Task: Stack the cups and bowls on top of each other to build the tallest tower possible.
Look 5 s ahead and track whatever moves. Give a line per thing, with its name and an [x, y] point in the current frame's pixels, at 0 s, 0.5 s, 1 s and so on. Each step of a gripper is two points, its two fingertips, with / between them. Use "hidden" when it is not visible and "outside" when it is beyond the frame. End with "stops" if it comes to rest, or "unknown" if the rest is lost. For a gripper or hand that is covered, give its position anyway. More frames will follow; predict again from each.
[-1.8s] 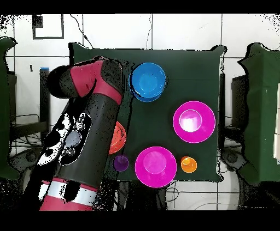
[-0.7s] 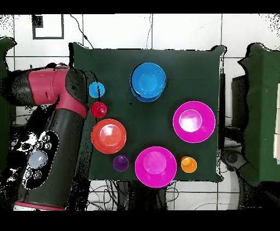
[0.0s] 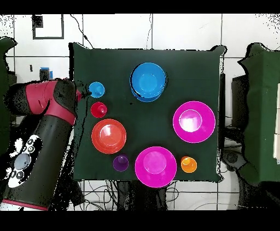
gripper: [83, 85]/[90, 91] [88, 95]/[95, 100] [92, 104]/[98, 109] [94, 107]/[100, 112] [94, 106]/[100, 111] [92, 105]/[98, 110] [88, 101]/[94, 106] [85, 96]/[91, 102] [87, 96]/[93, 101] [91, 99]/[97, 104] [95, 102]/[100, 107]

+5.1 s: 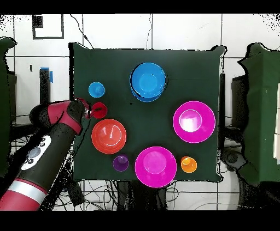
red cup: [99, 110] [101, 111] [95, 106] [94, 94] [108, 73] hidden hidden hidden hidden hidden hidden
gripper: [96, 103]/[100, 107] [97, 105]/[97, 105] [91, 100]/[91, 100] [90, 86]/[90, 86] [104, 62]/[104, 62] [106, 55]/[106, 55] [109, 40]/[109, 40] [117, 35]/[117, 35] [125, 38]/[125, 38] [129, 41]/[129, 41] [134, 41]/[134, 41]

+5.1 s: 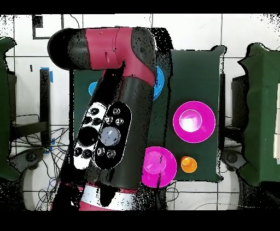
gripper: [135, 40]/[135, 40] [137, 39]/[137, 39] [142, 45]/[142, 45] [144, 51]/[144, 51] [144, 55]/[144, 55] [143, 58]/[143, 58] [141, 61]/[141, 61] [140, 67]/[140, 67] [140, 66]/[140, 66] [139, 63]/[139, 63] [136, 66]/[136, 66]

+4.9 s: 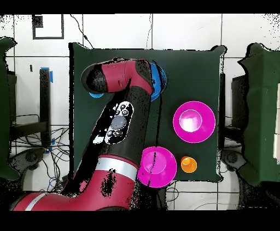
red cup: hidden hidden [145, 82] [149, 83] [151, 83] [151, 83] [150, 83] [150, 82] stops
gripper: [136, 64]/[136, 64] [137, 72]/[137, 72] [139, 77]/[139, 77] [143, 78]/[143, 78] [146, 79]/[146, 79] [146, 79]/[146, 79] [145, 78]/[145, 78] [144, 76]/[144, 76] stops

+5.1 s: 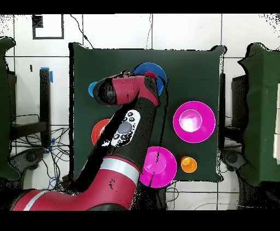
gripper: [143, 76]/[143, 76] [141, 75]/[145, 76] [139, 74]/[147, 78] [139, 73]/[147, 77] [138, 68]/[146, 72] [136, 63]/[144, 68] [128, 57]/[137, 62] [112, 59]/[122, 65] [101, 63]/[111, 69] stops

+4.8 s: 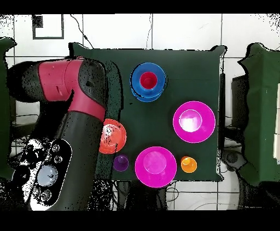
gripper: [100, 63]/[109, 68] [101, 66]/[111, 71] [110, 73]/[120, 79] [121, 82]/[130, 88] [137, 92]/[145, 98] [140, 104]/[148, 111] [143, 112]/[150, 119] [146, 119]/[152, 126] [148, 122]/[154, 129] stops

